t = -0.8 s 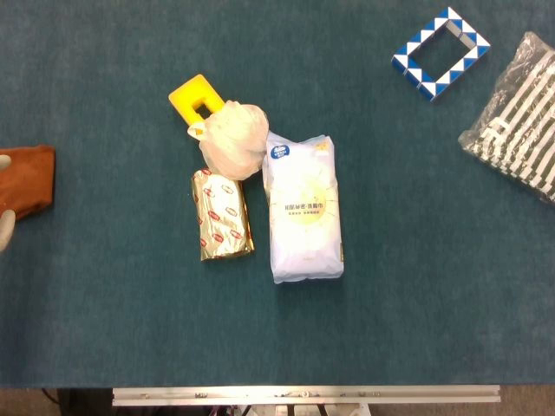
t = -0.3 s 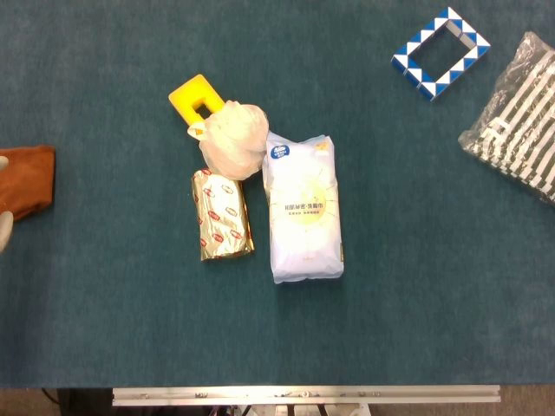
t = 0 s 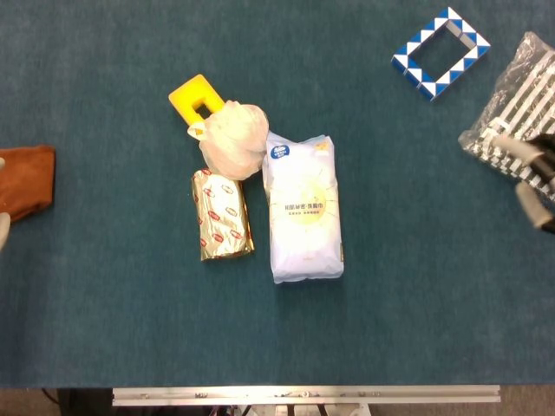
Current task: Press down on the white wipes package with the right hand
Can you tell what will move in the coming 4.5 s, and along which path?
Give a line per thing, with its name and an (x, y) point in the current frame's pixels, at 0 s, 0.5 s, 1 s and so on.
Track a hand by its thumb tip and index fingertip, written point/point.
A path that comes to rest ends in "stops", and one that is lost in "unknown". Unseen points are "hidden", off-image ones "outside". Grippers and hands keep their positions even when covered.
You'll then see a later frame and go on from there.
right hand: (521, 186)/(496, 140) (428, 220)/(369, 185) (363, 260)/(315, 197) (332, 267)/(288, 193) (305, 272)/(268, 192) (300, 278)/(268, 200) (303, 309)/(264, 226) (305, 308)/(269, 228) (339, 279)/(309, 188) (489, 211)/(499, 114)

